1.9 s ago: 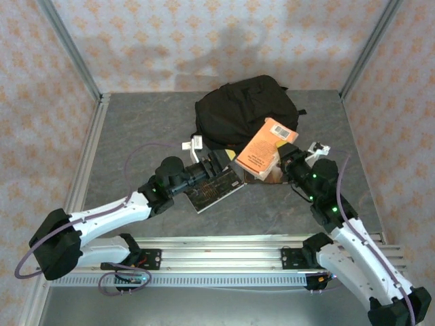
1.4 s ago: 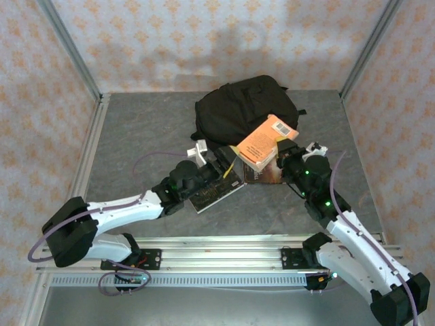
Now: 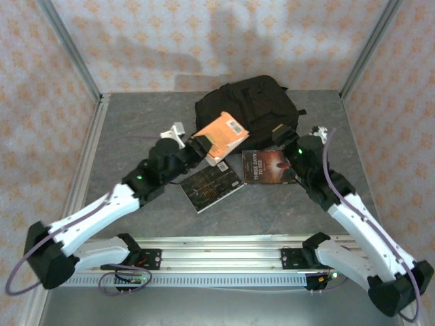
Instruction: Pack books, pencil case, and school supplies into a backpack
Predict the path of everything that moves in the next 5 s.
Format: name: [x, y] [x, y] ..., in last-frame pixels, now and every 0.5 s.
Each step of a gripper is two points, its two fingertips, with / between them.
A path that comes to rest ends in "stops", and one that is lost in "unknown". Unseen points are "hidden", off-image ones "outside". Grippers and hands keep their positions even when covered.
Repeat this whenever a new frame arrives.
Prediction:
orange paperback book: [220, 139] [193, 145] [167, 152] [161, 154] [168, 152] [175, 150] [204, 130] [215, 120] [221, 118] [226, 120] [232, 122]
robot's left gripper: [212, 145]/[214, 143] [154, 154]/[158, 151] [151, 156]/[155, 154] [157, 157]/[161, 155] [158, 157]/[162, 156] [171, 152]/[174, 150] [198, 132]/[200, 129] [214, 117]/[215, 115] [217, 115]/[218, 112] [222, 118]/[224, 115] [224, 126]/[226, 123]
robot's right gripper: [269, 133]/[284, 143] [228, 124]/[251, 124] [192, 121]/[214, 112] [191, 121]/[212, 111] [208, 115]/[212, 113] [220, 100]/[220, 100] [218, 104]/[218, 104] [208, 110]/[224, 104] [224, 104]/[224, 104] [229, 98]/[229, 98] [234, 95]/[234, 95]

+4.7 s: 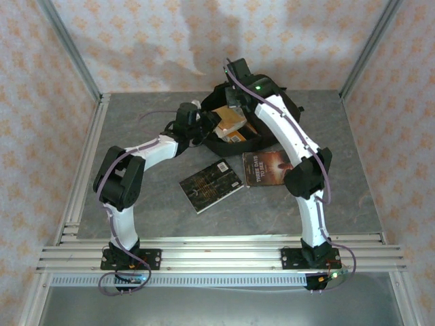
orange paperback book: [228, 121] [234, 124] [239, 126] [239, 127] [239, 128] hidden hidden hidden hidden hidden hidden
black paperback book: [211, 186] [211, 186] [211, 186] [211, 186] [211, 186] [211, 186] [211, 186] [223, 200] [224, 201] [218, 200] [217, 199]
robot's left gripper: [222, 122]/[224, 119] [227, 126]/[229, 123] [248, 121]/[255, 112] [229, 128]/[240, 117] [187, 146]/[201, 136] [191, 164]/[208, 160] [200, 174]/[216, 171] [209, 189]/[223, 186] [209, 190]/[223, 188] [207, 191]/[222, 190] [203, 194]/[218, 191]
robot's right gripper: [231, 97]/[231, 97] [231, 95]/[232, 95] [226, 100]/[226, 100] [229, 98]/[229, 98] [216, 116]/[234, 111] [241, 147]/[257, 145] [237, 189]/[251, 191] [236, 189]/[247, 193] [245, 197]/[252, 199] [236, 197]/[240, 199] [227, 180]/[234, 183]

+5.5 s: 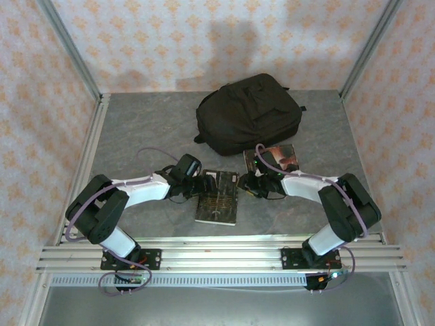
black paperback book: [218, 198] [218, 198] [217, 198] [217, 199] [217, 199] [219, 197] [220, 195] [221, 195] [218, 192] [217, 183] [220, 181]
robot's left gripper: [203, 193]/[217, 189] [203, 193]/[217, 189] [203, 193]/[217, 189] [203, 193]/[217, 189] [203, 193]/[217, 189] [204, 193]/[216, 189] [203, 195]/[209, 192] [211, 189]/[217, 187] [214, 195]/[216, 194] [211, 184]/[213, 184] [215, 184]/[216, 184]
robot's right gripper: [234, 190]/[241, 192] [235, 190]/[239, 192] [232, 190]/[237, 192] [238, 194]/[242, 194] [232, 196]/[237, 196] [228, 200]/[232, 201] [228, 196]/[231, 197] [227, 194]/[230, 195] [227, 194]/[231, 195] [232, 176]/[246, 175] [229, 177]/[236, 176]

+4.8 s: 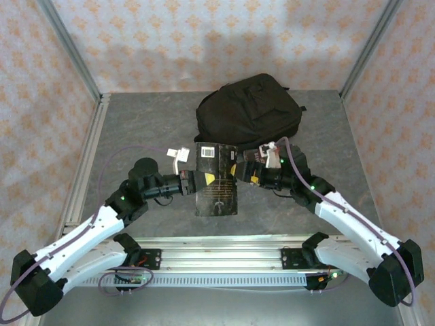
black paperback book: [217, 179] [224, 183] [237, 167] [251, 152] [261, 139] [259, 140] [257, 143] [256, 143] [235, 150] [187, 159] [156, 171]
robot's left gripper: [213, 182]/[214, 182] [216, 184]/[217, 185] [217, 180]/[220, 181] [203, 177]/[208, 167] [219, 167]/[223, 155] [230, 155]/[234, 144] [236, 152]/[240, 144] [240, 150]/[242, 146] [228, 154]/[229, 152] [165, 162]/[167, 160] [154, 172]/[157, 171]
robot's right gripper: [230, 179]/[242, 177] [235, 181]/[236, 177] [238, 176]/[239, 176] [259, 157]/[260, 158] [266, 142]/[266, 143] [265, 143]/[265, 144] [263, 146]/[263, 147] [262, 147]/[262, 148] [261, 151]/[266, 160] [247, 138]/[267, 139] [198, 125]/[221, 117]

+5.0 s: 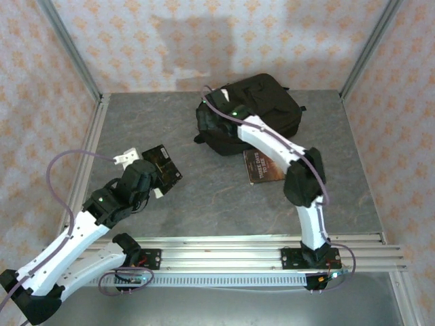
black paperback book: [156, 171] [162, 175] [163, 175] [165, 176] [165, 176] [166, 174] [173, 157] [184, 137] [198, 132] [208, 123] [217, 114]
black backpack: [249, 114] [249, 114] [249, 114] [249, 114] [251, 114] [253, 114] [249, 117] [246, 123] stops
robot's left gripper: [154, 172]/[157, 170] [159, 174]/[162, 173] [159, 175]/[162, 174] [160, 175]/[163, 174] [163, 175]/[166, 174] [162, 174]/[165, 173] [167, 156]/[170, 154] [179, 139]/[181, 138] [185, 132]/[187, 130] [203, 118]/[204, 116] [211, 118]/[213, 116]
robot's right gripper: [199, 125]/[221, 117] [192, 125]/[203, 121] [203, 122]/[203, 122] [206, 109]/[221, 103] [213, 125]/[226, 118] [229, 112]/[229, 112] [228, 106]/[228, 106] [228, 112]/[228, 112] [228, 112]/[228, 112] [221, 114]/[233, 111] [226, 101]/[241, 99]

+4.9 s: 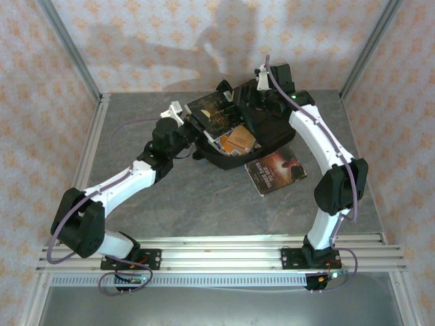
orange paperback book: [243, 137] [243, 137] [243, 135] [244, 134] [246, 137] [260, 135] [264, 134] [261, 135] [254, 137] hidden hidden
black paperback book: [216, 114] [221, 115] [217, 121] [215, 127] [228, 129] [244, 125] [247, 127] [241, 132] [233, 133] hidden hidden
black backpack: [245, 125] [247, 124] [247, 124] [248, 124] [249, 124] [255, 123] [257, 122] [256, 122] [251, 120] [246, 121] [246, 121]
robot's left gripper: [210, 117]/[211, 116] [214, 118]/[215, 116] [211, 123]/[212, 121] [206, 128]/[207, 126] [221, 131]/[223, 130] [244, 121]/[245, 119] [243, 127]/[247, 122] [213, 118]/[222, 108] [183, 133]/[193, 122] [191, 158]/[205, 152] [201, 173]/[215, 169]
robot's right gripper: [229, 101]/[243, 99] [226, 91]/[240, 89] [235, 94]/[235, 94] [244, 87]/[244, 87] [243, 86]/[243, 86] [236, 93]/[236, 93] [235, 94]/[235, 94] [229, 98]/[229, 98] [200, 120]/[200, 120] [223, 127]/[241, 124] [291, 145]/[307, 154]

